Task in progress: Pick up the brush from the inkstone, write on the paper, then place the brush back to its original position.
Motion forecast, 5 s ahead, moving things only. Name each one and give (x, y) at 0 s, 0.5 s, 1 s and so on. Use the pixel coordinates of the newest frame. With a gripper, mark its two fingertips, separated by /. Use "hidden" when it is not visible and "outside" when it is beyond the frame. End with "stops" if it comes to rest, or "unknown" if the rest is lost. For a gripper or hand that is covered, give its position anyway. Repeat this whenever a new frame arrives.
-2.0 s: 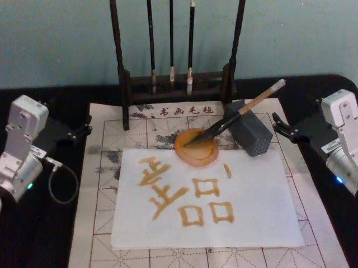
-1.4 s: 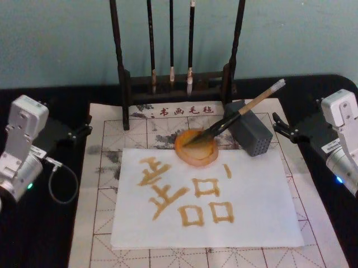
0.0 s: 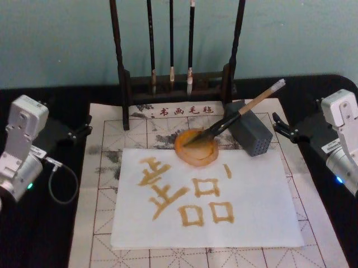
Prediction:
robot's right gripper: (275, 114)/(308, 96) (275, 114)/(308, 96) (276, 114)/(308, 96) (273, 113)/(304, 98) (268, 110)/(295, 109) (264, 102)/(284, 113) (258, 94)/(275, 110) (252, 89)/(269, 106) (249, 88)/(266, 105) (249, 87)/(266, 104) (251, 90)/(263, 102)

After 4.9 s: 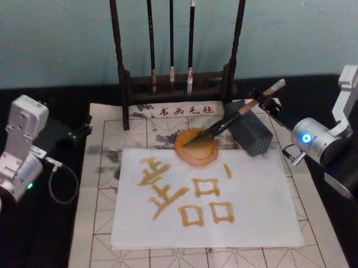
large wooden-handled calligraphy brush: (232, 118) (232, 118) (232, 116) (234, 110) (235, 104) (238, 98) (241, 97) (244, 98) (249, 94) (258, 104) (261, 119)
robot's right gripper: (250, 89)/(264, 102) (255, 93)/(260, 99) (256, 95)/(259, 98) (256, 91)/(260, 95) (257, 79)/(261, 82) (254, 69)/(259, 70) (255, 69)/(260, 69) (256, 72)/(262, 71) (262, 65)/(268, 64) (268, 78)/(274, 76) (268, 99)/(275, 95)

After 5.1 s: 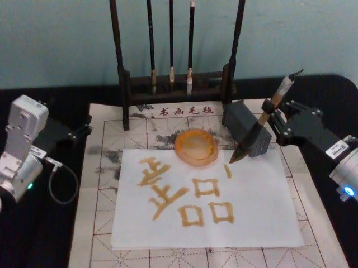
large wooden-handled calligraphy brush: (261, 122) (258, 127) (254, 126) (251, 126) (252, 126) (256, 126) (260, 127) (264, 127) (266, 127) (266, 130) (267, 135)
robot's right gripper: (267, 101)/(274, 97) (262, 108)/(268, 104) (259, 106)/(266, 102) (256, 107)/(262, 102) (255, 108)/(261, 103) (260, 107)/(266, 103) (264, 109)/(270, 104) (267, 109)/(274, 105) (270, 109)/(277, 105) (269, 112)/(276, 108) (269, 118)/(275, 113)

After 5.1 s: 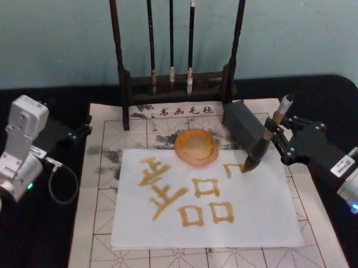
large wooden-handled calligraphy brush: (267, 136) (268, 140) (276, 116) (269, 95) (248, 91) (239, 99) (236, 105) (233, 110) (232, 112) stops
robot's right gripper: (269, 119)/(276, 114) (270, 124)/(277, 118) (282, 97)/(289, 92) (282, 68)/(288, 66) (265, 63)/(270, 65) (262, 71)/(266, 75) (259, 80)/(263, 84) (256, 85)/(259, 89) (255, 88)/(258, 92) stops

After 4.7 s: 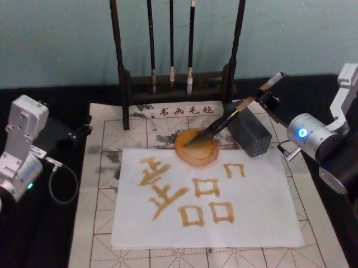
robot's right gripper: (254, 90)/(257, 94) (252, 88)/(258, 95) (248, 83)/(262, 100) (247, 82)/(263, 101) (260, 93)/(276, 111) (264, 113)/(287, 117) (252, 138)/(280, 124) (248, 147)/(277, 129) stops

